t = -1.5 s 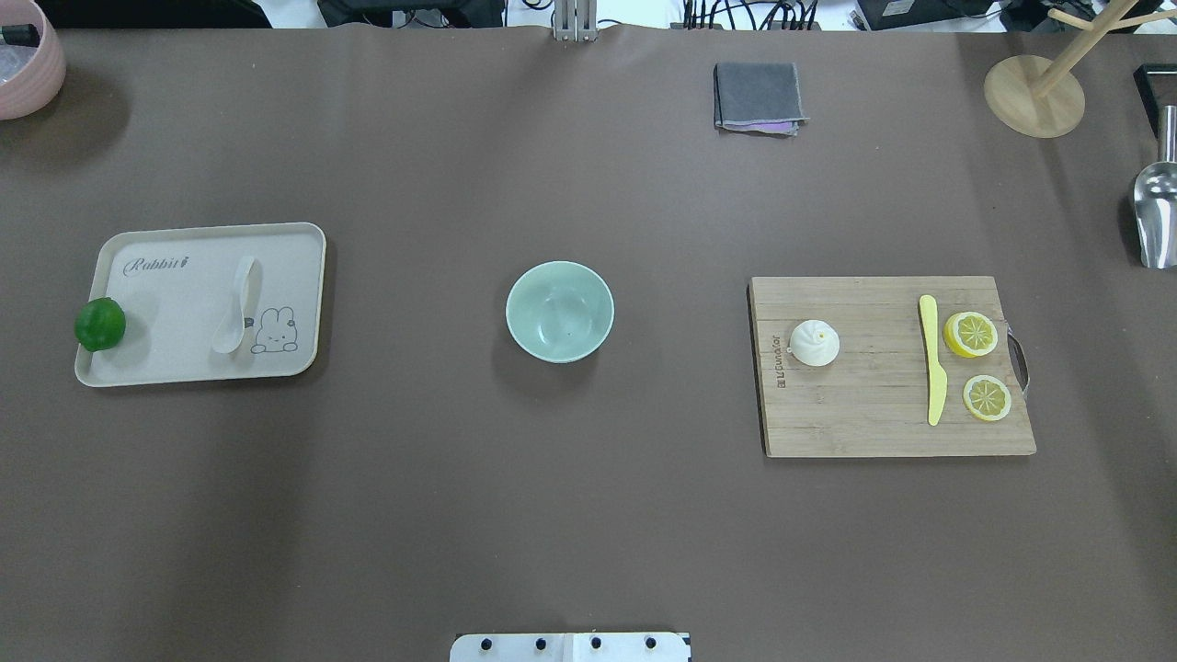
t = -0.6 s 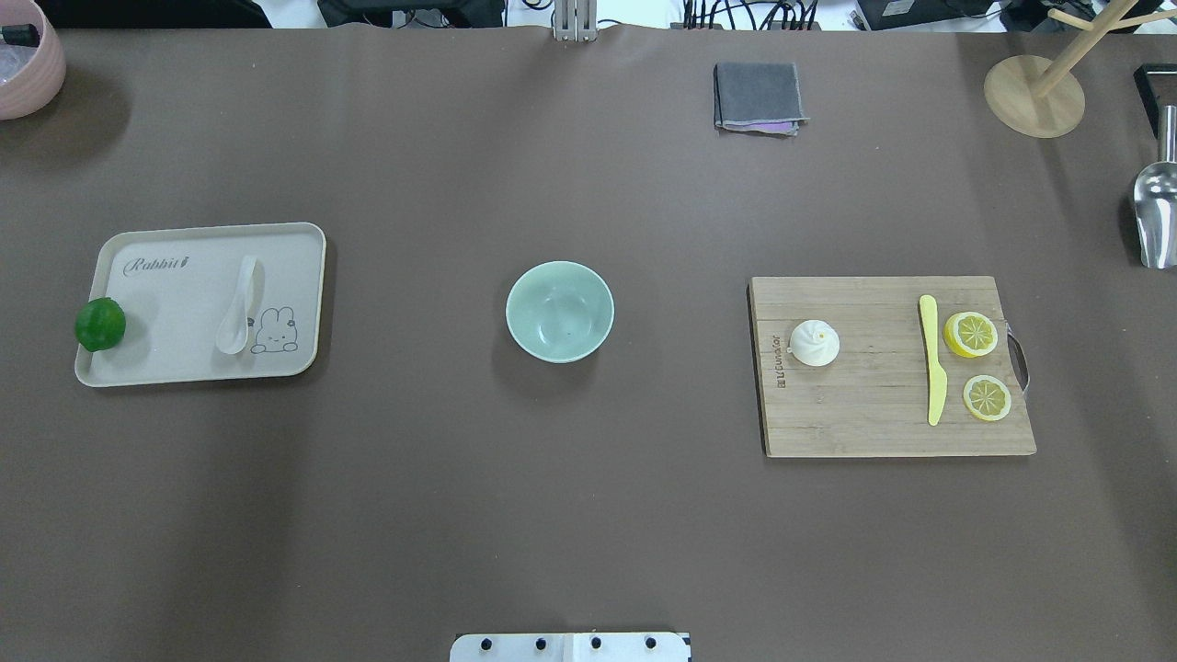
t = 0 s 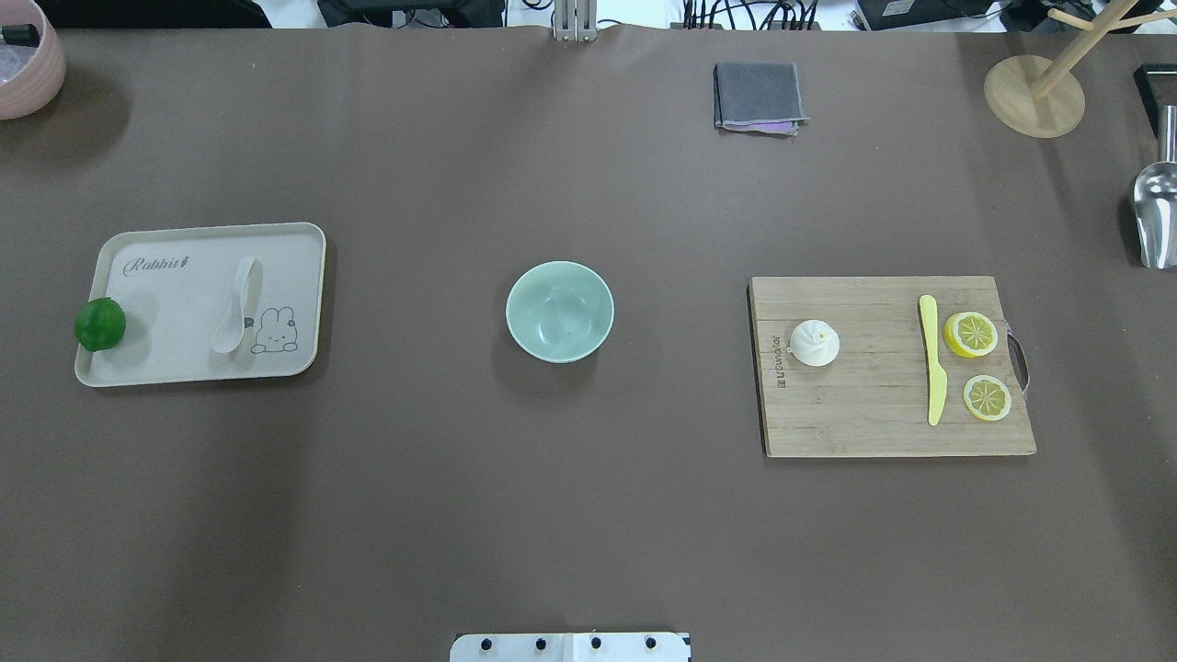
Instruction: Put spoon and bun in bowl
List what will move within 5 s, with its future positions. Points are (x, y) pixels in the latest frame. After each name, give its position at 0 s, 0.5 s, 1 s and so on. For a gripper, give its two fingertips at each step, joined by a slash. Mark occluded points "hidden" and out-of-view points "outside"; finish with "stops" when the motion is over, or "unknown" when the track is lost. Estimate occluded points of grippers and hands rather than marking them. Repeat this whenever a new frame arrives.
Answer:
white ceramic spoon: (235, 309) (234, 309) (234, 309) (237, 309) (237, 309) (235, 309) (235, 309) (235, 309) (238, 312) (265, 301) (352, 278)
robot's left gripper: outside outside outside outside (35, 244)/(107, 237) (168, 229)/(232, 228) (204, 259)/(258, 262) (231, 286)/(265, 289) (237, 296)/(244, 297) (259, 282)/(264, 283) (367, 260)/(372, 260)
robot's right gripper: outside outside outside (1108, 276)/(1175, 272) (942, 307)/(1006, 300) (878, 341)/(937, 334) (862, 352)/(920, 343) (856, 349)/(914, 342) (850, 344)/(910, 339) (847, 341)/(907, 336) (835, 335)/(893, 329)

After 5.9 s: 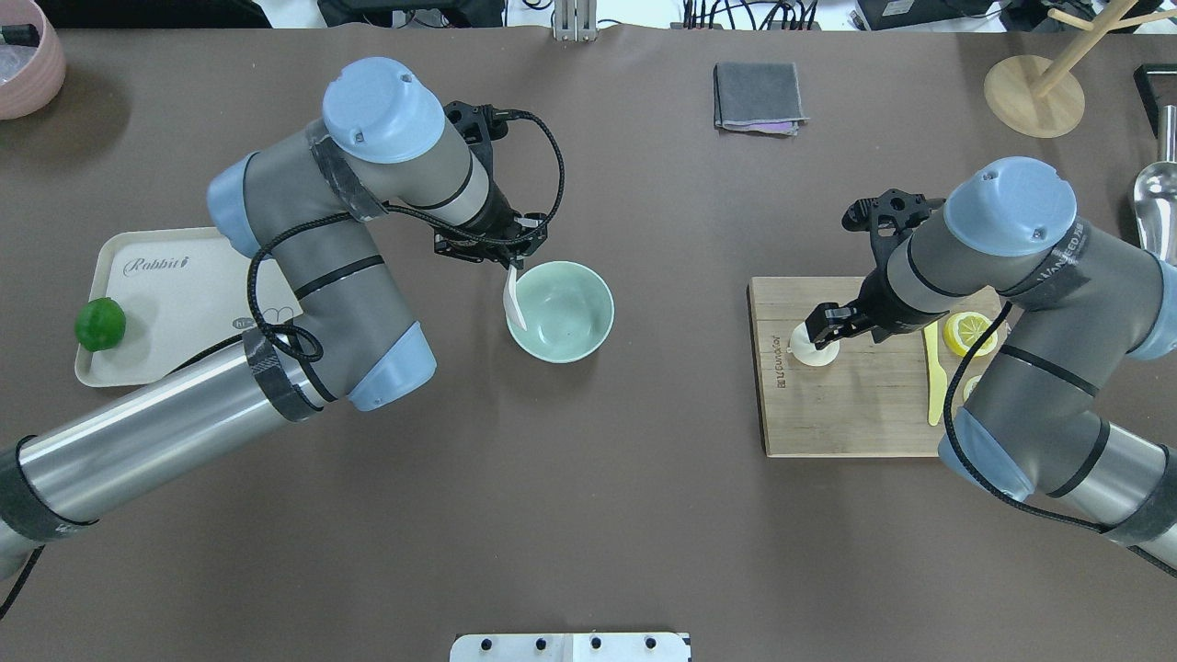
white ceramic spoon: (515, 283) (527, 290) (540, 296) stops
white steamed bun: (815, 342) (815, 342) (815, 342) (811, 339) (790, 322) (663, 321) (569, 326) stops
robot's left gripper: (525, 257)/(530, 256) (532, 253)/(552, 251) (504, 250)/(571, 241) (486, 247)/(554, 237) (391, 230)/(459, 220) (213, 213)/(279, 215) (149, 202)/(215, 209) (128, 191)/(194, 197) outside/(57, 195) outside outside
robot's right gripper: (816, 344)/(867, 338) (808, 350)/(856, 343) (808, 357)/(844, 352) (818, 353)/(825, 352) (773, 321)/(779, 321) (637, 319)/(642, 319) (574, 332)/(580, 332) (581, 299)/(642, 302) (815, 244)/(886, 241) (1134, 237)/outside outside

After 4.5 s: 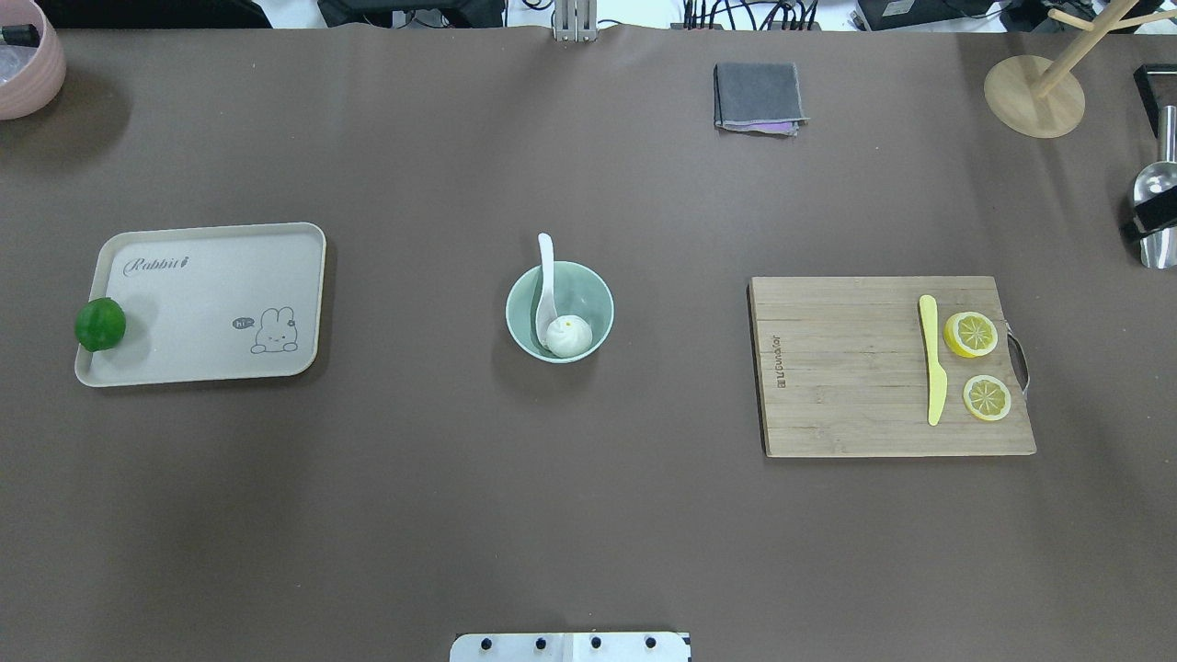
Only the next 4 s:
robot's right gripper: (1130, 236)/outside outside outside outside outside outside stops

